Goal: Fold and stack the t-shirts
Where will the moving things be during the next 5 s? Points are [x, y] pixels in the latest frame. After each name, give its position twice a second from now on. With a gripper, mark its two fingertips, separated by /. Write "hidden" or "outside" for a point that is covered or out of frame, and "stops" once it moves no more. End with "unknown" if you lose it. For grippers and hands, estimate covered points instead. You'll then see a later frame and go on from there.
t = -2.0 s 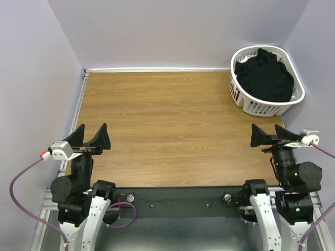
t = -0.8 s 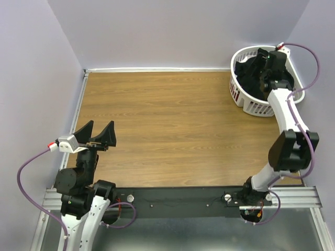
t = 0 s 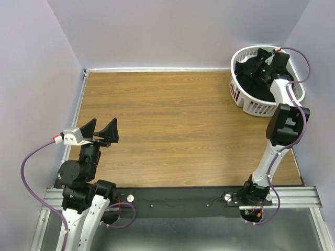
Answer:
black t-shirt: [264, 77] [264, 75] [242, 56] [187, 80] [141, 110] [166, 122] [181, 130] stops
robot's left gripper: [96, 119]/[115, 117] [94, 119]/[113, 118] [93, 120]/[112, 120] [95, 121]/[113, 121] [96, 120]/[114, 120] [100, 118]/[119, 117] [118, 113]/[135, 112] [150, 106]/[164, 105] [154, 112]/[166, 109] [158, 108]/[167, 106] [160, 106]/[160, 106]
robot's right gripper: [245, 72]/[247, 73] [251, 51]/[251, 51] [263, 3]/[263, 3] [164, 39]/[164, 39] [156, 64]/[156, 64] [198, 133]/[199, 133] [210, 134]/[220, 134] [204, 135]/[217, 135] [205, 136]/[217, 136] [205, 136]/[217, 136] [211, 139]/[213, 140]

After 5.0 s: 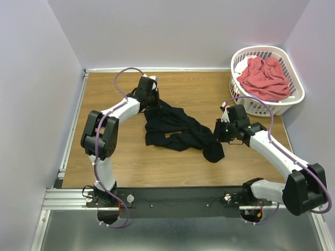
black t-shirt: [180, 130] [164, 100] [177, 54] [175, 108] [172, 125] [170, 134] [169, 132] [165, 121] [162, 108] stops
robot's left gripper: [160, 106]/[160, 106] [129, 52]/[129, 52] [101, 27]/[101, 27] [119, 118]/[120, 118] [103, 119]/[115, 113] [128, 124]/[138, 119] [136, 121]/[142, 118] [127, 108]/[133, 104] [121, 100]/[131, 93] [104, 115]/[118, 110] [106, 118]/[120, 113]
robot's right gripper: [211, 139]/[213, 140] [209, 95]/[209, 95] [227, 45]/[227, 45] [208, 131]/[210, 131] [203, 145]/[210, 144] [208, 133]/[217, 134] [209, 135]/[219, 137] [200, 108]/[209, 109] [191, 102]/[201, 102] [153, 135]/[160, 130] [152, 145]/[159, 139]

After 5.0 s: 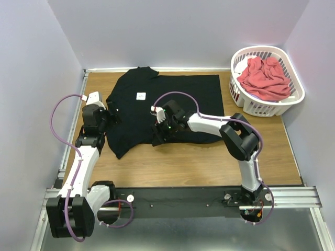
black t-shirt: [162, 109] [165, 114] [165, 114] [165, 114] [165, 114] [165, 114] [166, 115] [168, 119] [169, 120] [169, 120] [169, 117]
robot's left gripper: [106, 118]/[120, 113] [109, 119]/[123, 114] [128, 125]/[140, 123] [138, 131]/[149, 131] [141, 137]/[148, 137] [145, 138]/[145, 138] [154, 146]/[154, 146] [156, 172]/[165, 172] [135, 138]/[142, 135] [130, 128]/[135, 127] [130, 117]/[135, 116]
robot's right gripper: [153, 146]/[160, 140] [161, 157]/[168, 151] [166, 157]/[173, 150] [177, 151]/[187, 144] [183, 152]/[193, 145] [184, 152]/[195, 146] [184, 151]/[195, 145] [181, 152]/[191, 145] [165, 155]/[171, 150] [154, 160]/[157, 155] [150, 158]/[152, 155]

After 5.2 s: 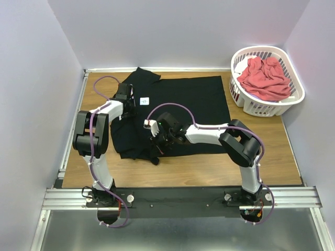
black t-shirt: [169, 116] [168, 117] [167, 120] [166, 120] [166, 120] [165, 120] [164, 121] [163, 117] [162, 114] stops
robot's left gripper: [130, 116]/[135, 115] [130, 116]/[135, 115] [130, 116]/[135, 115] [124, 117]/[133, 115] [117, 132]/[123, 130] [113, 132]/[117, 129] [111, 132]/[118, 129] [111, 130]/[118, 127] [112, 126]/[119, 122] [107, 132]/[113, 128] [109, 143]/[115, 139]
robot's right gripper: [151, 157]/[151, 156] [146, 168]/[146, 168] [149, 188]/[150, 182] [186, 140]/[197, 135] [219, 134]/[231, 137] [229, 134]/[239, 140] [220, 128]/[226, 132] [217, 130]/[222, 134] [218, 120]/[224, 125] [220, 124]/[229, 128] [219, 132]/[228, 136]

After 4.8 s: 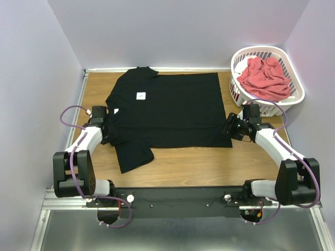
robot's left gripper: [109, 141]/[115, 137] [108, 144]/[114, 140] [110, 144]/[113, 142] [112, 142]/[112, 142] [113, 140]/[113, 140] [113, 140]/[113, 140] [113, 139]/[113, 139] [110, 138]/[110, 138] [109, 135]/[109, 135] [108, 124]/[108, 124] [110, 120]/[110, 120]
robot's right gripper: [219, 132]/[228, 136] [219, 133]/[228, 136] [219, 133]/[228, 136] [223, 134]/[233, 138] [227, 143]/[236, 146] [227, 144]/[233, 147] [230, 145]/[230, 145] [234, 148]/[234, 148] [234, 135]/[234, 135] [233, 122]/[233, 122] [231, 117]/[231, 117]

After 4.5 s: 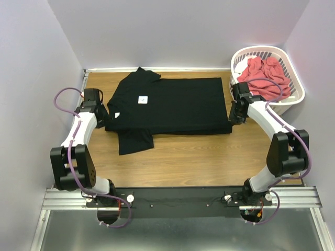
robot's left gripper: [108, 124]/[108, 124] [109, 121]/[109, 121] [111, 118]/[111, 118] [111, 117]/[111, 117] [112, 117]/[112, 117] [109, 118]/[114, 115] [105, 115]/[119, 108] [124, 142]/[135, 138] [128, 144]/[136, 142] [133, 139]/[133, 139] [134, 108]/[134, 108]
robot's right gripper: [233, 123]/[233, 123] [231, 118]/[231, 118] [230, 116]/[230, 116] [231, 114]/[231, 114] [229, 113]/[229, 113] [226, 110]/[231, 112] [220, 98]/[235, 101] [215, 112]/[230, 115] [214, 117]/[230, 121] [213, 120]/[228, 123] [211, 122]/[226, 125]

